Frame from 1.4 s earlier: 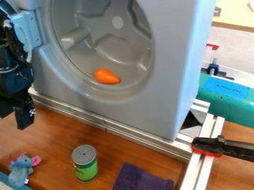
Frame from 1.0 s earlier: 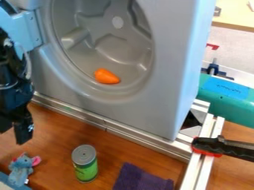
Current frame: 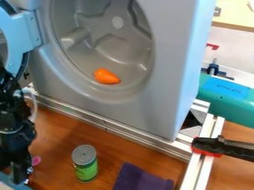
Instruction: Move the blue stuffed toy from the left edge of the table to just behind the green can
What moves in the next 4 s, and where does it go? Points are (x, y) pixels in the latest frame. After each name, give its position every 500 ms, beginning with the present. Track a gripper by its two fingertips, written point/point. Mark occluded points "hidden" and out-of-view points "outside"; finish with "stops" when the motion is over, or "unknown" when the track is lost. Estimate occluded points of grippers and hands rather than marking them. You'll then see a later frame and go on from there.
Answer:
blue stuffed toy: (23, 169) (24, 170) (23, 172) (38, 141) (60, 131) (67, 131) (65, 132) stops
black robot gripper: (19, 182)/(1, 170) (29, 172)/(17, 164) (24, 173)/(17, 167) (38, 142)/(31, 137) (60, 133)/(53, 127) (67, 134)/(58, 128) (60, 131)/(47, 123) (53, 127)/(35, 117) (48, 124)/(28, 113)

